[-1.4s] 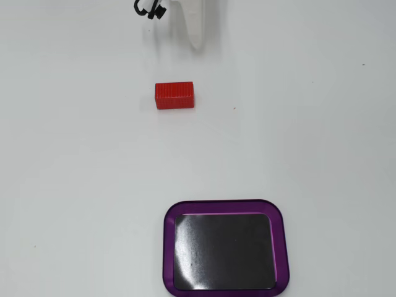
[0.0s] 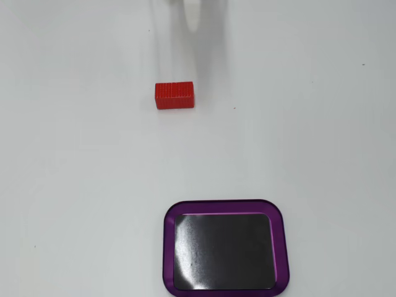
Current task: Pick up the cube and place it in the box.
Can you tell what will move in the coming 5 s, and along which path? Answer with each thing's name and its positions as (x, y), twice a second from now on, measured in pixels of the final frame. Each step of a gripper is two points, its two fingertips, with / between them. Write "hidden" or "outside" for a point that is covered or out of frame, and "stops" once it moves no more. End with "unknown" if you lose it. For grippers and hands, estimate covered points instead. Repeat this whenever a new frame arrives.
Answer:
red block: (174, 95) (175, 91) (176, 87) (183, 85) (216, 91) (252, 169) (266, 221) (261, 238) (253, 248) stops
white robot gripper: (193, 32)/(193, 25) (186, 56)/(186, 46) (178, 81)/(179, 66) (179, 101)/(180, 84) (214, 107)/(212, 91) (254, 187)/(248, 167) (270, 240)/(259, 216) (272, 217)/(255, 189) (272, 177)/(250, 147) outside outside

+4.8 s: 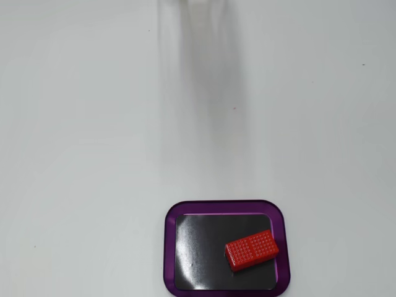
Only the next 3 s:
white robot gripper: outside (189, 14)/(189, 2) (191, 51)/(192, 40) (192, 56)/(193, 47) (193, 53)/(194, 47) stops

